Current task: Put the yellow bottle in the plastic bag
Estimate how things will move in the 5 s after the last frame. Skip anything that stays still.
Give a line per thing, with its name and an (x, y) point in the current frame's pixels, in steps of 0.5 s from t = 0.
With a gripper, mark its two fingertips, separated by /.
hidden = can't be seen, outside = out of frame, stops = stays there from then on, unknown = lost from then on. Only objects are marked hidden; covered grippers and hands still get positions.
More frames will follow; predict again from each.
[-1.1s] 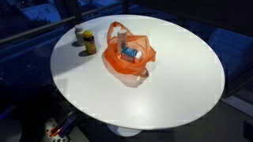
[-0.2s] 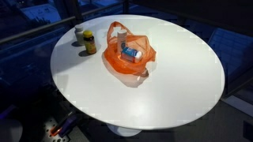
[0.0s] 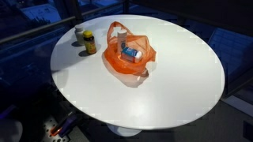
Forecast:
yellow bottle with yellow cap: (90, 43) (90, 43) (90, 43) (90, 43) (90, 43) (90, 43) (90, 43) (90, 43) (90, 42) (93, 33) (99, 18)
gripper: outside outside (87, 14)/(71, 5) (86, 16)/(70, 8) (90, 23)/(75, 16) (93, 34)/(78, 28) (91, 38)/(79, 34) (92, 38)/(81, 34) (92, 37)/(83, 35) (94, 27)/(86, 24) (102, 6)/(94, 3)

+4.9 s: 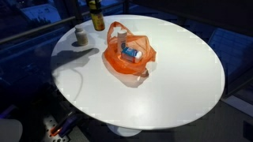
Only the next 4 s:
yellow bottle with yellow cap: (97, 17) (106, 23) (114, 29) (121, 35) (115, 44) (115, 47) (115, 49) (117, 50) (117, 50)
gripper: (99, 9)/(91, 7) (113, 3)/(105, 0) (125, 16)/(117, 12) (125, 30)/(117, 26) (118, 39)/(110, 34) (118, 43)/(111, 39) (118, 45)/(110, 42) (117, 40)/(101, 32) (95, 25)/(75, 15)

